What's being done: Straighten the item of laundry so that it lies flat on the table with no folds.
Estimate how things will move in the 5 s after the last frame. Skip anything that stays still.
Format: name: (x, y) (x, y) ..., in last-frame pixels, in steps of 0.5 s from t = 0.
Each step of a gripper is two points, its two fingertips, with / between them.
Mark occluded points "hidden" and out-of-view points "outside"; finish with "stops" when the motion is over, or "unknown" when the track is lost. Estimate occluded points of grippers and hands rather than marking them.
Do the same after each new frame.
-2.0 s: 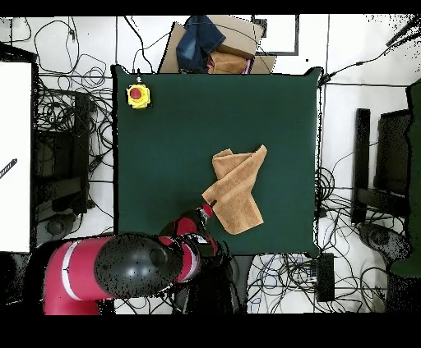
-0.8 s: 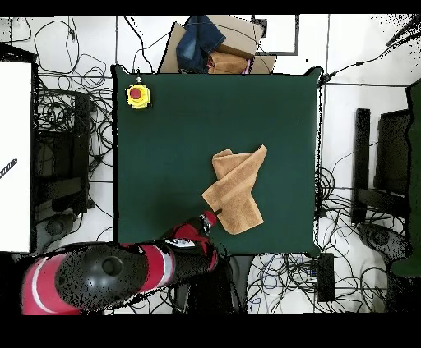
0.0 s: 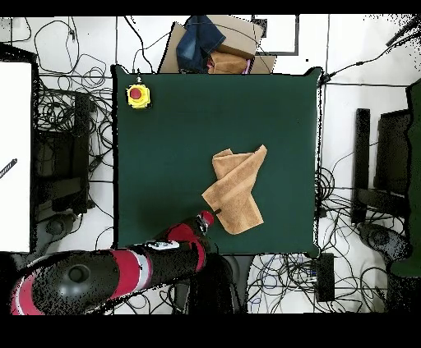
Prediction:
gripper: (214, 216)/(220, 210) (215, 216)/(220, 210) (215, 216)/(221, 209) (216, 215)/(221, 209) (216, 215)/(221, 209) (216, 215)/(221, 208) (215, 215)/(221, 209) (204, 208)/(211, 201) (196, 196)/(202, 188) (196, 195)/(202, 187) (200, 190)/(205, 182)

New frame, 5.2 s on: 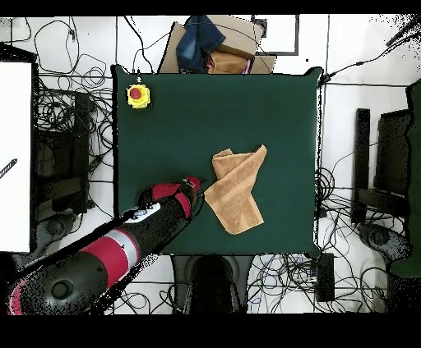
gripper: (201, 189)/(206, 182) (208, 194)/(213, 186) (210, 196)/(215, 189) (210, 195)/(215, 187) (210, 195)/(215, 187) (208, 196)/(213, 188) stops

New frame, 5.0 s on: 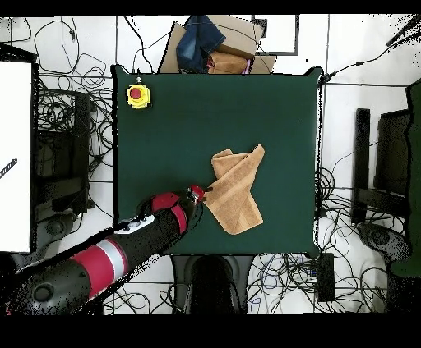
gripper: (207, 197)/(212, 190) (207, 197)/(212, 190) (205, 199)/(211, 192) (204, 206)/(211, 199) (203, 207)/(210, 201) (205, 213)/(211, 207) stops

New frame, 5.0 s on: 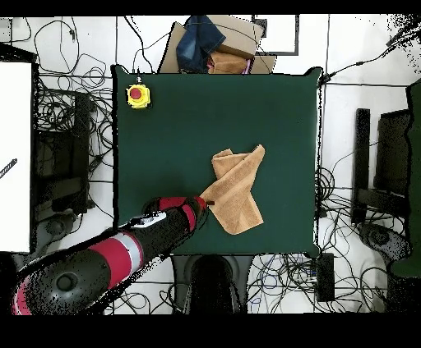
gripper: (207, 211)/(213, 204) (207, 211)/(213, 203) (208, 211)/(213, 203) (208, 211)/(214, 203) (208, 210)/(214, 203) (208, 211)/(214, 203) (209, 212)/(216, 204) (209, 207)/(215, 198) (216, 209)/(223, 200) (218, 215)/(225, 207) (220, 201)/(227, 193)

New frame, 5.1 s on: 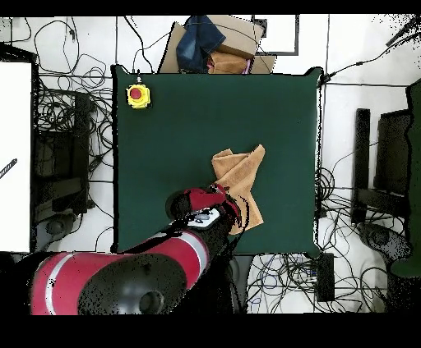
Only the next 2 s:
gripper: (220, 197)/(227, 190) (211, 189)/(218, 182) (202, 198)/(210, 191) (193, 209)/(204, 204) (188, 214)/(198, 209)

